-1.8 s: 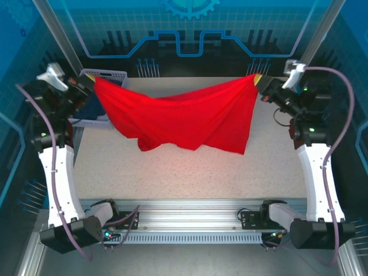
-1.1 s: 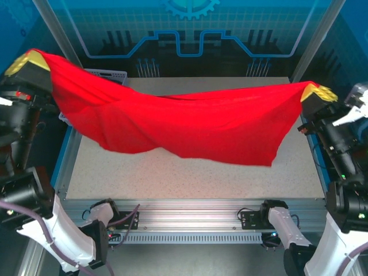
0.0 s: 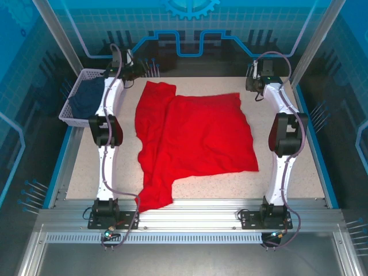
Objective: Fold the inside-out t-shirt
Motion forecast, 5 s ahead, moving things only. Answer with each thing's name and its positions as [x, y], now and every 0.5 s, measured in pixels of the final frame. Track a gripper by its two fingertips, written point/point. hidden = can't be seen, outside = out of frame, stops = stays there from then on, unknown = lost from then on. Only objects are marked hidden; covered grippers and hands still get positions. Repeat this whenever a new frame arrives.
red t-shirt: [187, 139] [187, 137] [187, 137] [191, 136] [193, 130] [192, 129] [192, 128] [193, 128] [194, 126] [197, 125] [197, 126]
robot's left gripper: [137, 72]/[145, 68] [145, 99]/[153, 93] [144, 124]/[154, 118] [142, 123]/[152, 116] [146, 109]/[156, 103] [143, 101]/[153, 95] [143, 107]/[153, 99] [147, 104]/[156, 96] [142, 107]/[151, 100] [146, 102]/[154, 95] [145, 108]/[154, 99]
robot's right gripper: [249, 84]/[257, 84] [220, 120]/[227, 120] [211, 107]/[218, 109] [225, 104]/[230, 108] [233, 102]/[238, 106] [233, 105]/[240, 109] [231, 107]/[237, 111] [230, 94]/[235, 100] [235, 94]/[239, 99] [239, 94]/[244, 100] [238, 107]/[247, 112]

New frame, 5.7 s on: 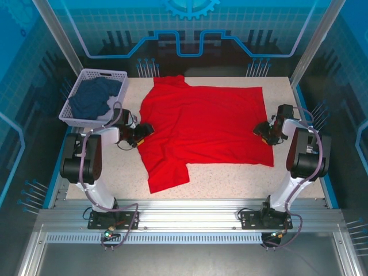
robot's left gripper: [143, 141]/[153, 133] [143, 137]/[154, 129] [146, 161]/[157, 154] [143, 162]/[155, 155] [149, 171]/[161, 168] [146, 191]/[155, 189] [147, 192]/[150, 192] [152, 189]/[152, 189] [156, 180]/[156, 180] stops
robot's right gripper: [255, 133]/[262, 140] [250, 129]/[258, 135] [250, 145]/[258, 151] [249, 146]/[257, 152] [235, 142]/[246, 145] [237, 142]/[248, 145] [237, 144]/[248, 146] [249, 147]/[261, 151] [268, 156]/[278, 162] [268, 165]/[276, 171] [271, 165]/[274, 168]

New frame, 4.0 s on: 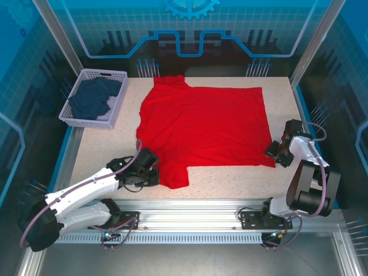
red t-shirt: [198, 128] [198, 128] [198, 128] [199, 125] [201, 121] [200, 118] [200, 116] stops
robot's left gripper: [156, 180]/[156, 180] [155, 178]/[156, 178] [155, 178]/[155, 178] [154, 172]/[154, 172] [147, 151]/[147, 151] [147, 129]/[147, 129] [144, 120]/[144, 119] [146, 118]/[146, 118] [148, 110]/[149, 110] [152, 105]/[152, 105] [146, 117]/[156, 111]
robot's right gripper: [268, 156]/[278, 162] [268, 165]/[276, 171] [271, 166]/[274, 168] [273, 164]/[274, 164] [276, 148]/[276, 149] [269, 134]/[270, 134] [266, 127]/[268, 128] [264, 124]/[266, 124] [265, 123]/[266, 124] [264, 120]/[267, 121] [245, 116]/[254, 119]

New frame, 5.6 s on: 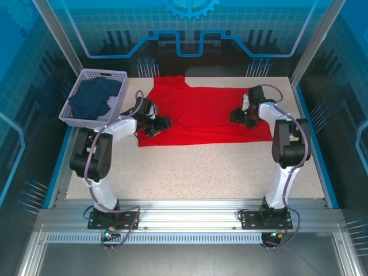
red t-shirt: [201, 114] [201, 114] [201, 114] [201, 114] [201, 114] [201, 114] [201, 114] [201, 117] [201, 122] [202, 128] [200, 130]
robot's left gripper: [160, 131]/[170, 126] [166, 131]/[174, 128] [169, 131]/[170, 130] [170, 126]/[170, 126] [175, 101]/[182, 99] [154, 114]/[163, 111] [161, 111]/[169, 108] [162, 106]/[170, 102] [154, 134]/[163, 129] [148, 154]/[156, 149] [149, 136]/[158, 131]
robot's right gripper: [231, 121]/[239, 123] [222, 123]/[230, 124] [222, 124]/[230, 125] [224, 124]/[232, 126] [225, 125]/[234, 126] [228, 125]/[237, 127] [228, 127]/[237, 128] [235, 127]/[244, 130] [253, 131]/[261, 135] [257, 151]/[266, 153] [213, 133]/[223, 133]

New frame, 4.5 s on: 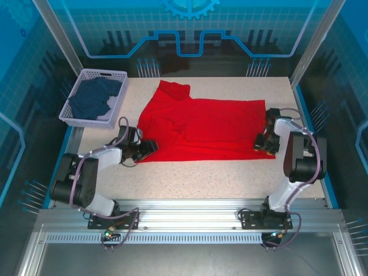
red t-shirt: [202, 128] [200, 130] [198, 132] [198, 133] [198, 133] [197, 136] [197, 141] stops
robot's left gripper: [148, 154]/[156, 149] [149, 137]/[158, 132] [151, 130]/[160, 125] [150, 133]/[158, 127] [150, 131]/[159, 126] [153, 141]/[162, 136] [148, 148]/[157, 142] [151, 98]/[160, 93] [154, 98]/[164, 95] [159, 99]/[168, 98] [163, 101]/[163, 101]
robot's right gripper: [257, 150]/[266, 153] [214, 133]/[224, 133] [179, 132]/[186, 132] [182, 132]/[183, 132] [201, 126]/[209, 126] [242, 138]/[248, 140] [243, 149]/[250, 151] [241, 116]/[254, 121] [239, 118]/[252, 122] stops

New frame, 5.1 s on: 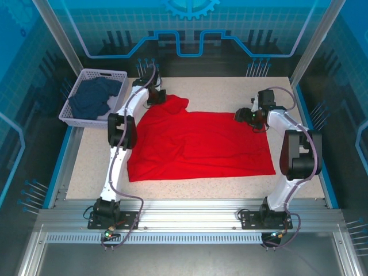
robot's left gripper: [162, 102]/[162, 102] [160, 92]/[161, 92] [159, 90]/[163, 90] [155, 94]/[165, 93] [160, 93]/[164, 92] [156, 95]/[164, 93] [160, 98]/[165, 96] [163, 97]/[163, 97] [163, 96]/[164, 96] [163, 95]/[164, 95] [161, 89]/[161, 89]
robot's right gripper: [237, 119]/[249, 123] [238, 118]/[250, 122] [249, 114]/[261, 119] [248, 114]/[260, 118] [248, 114]/[259, 119] [248, 110]/[260, 115] [247, 111]/[258, 116] [247, 109]/[259, 114] [253, 111]/[263, 115] [256, 111]/[260, 113] [258, 112]/[259, 112]

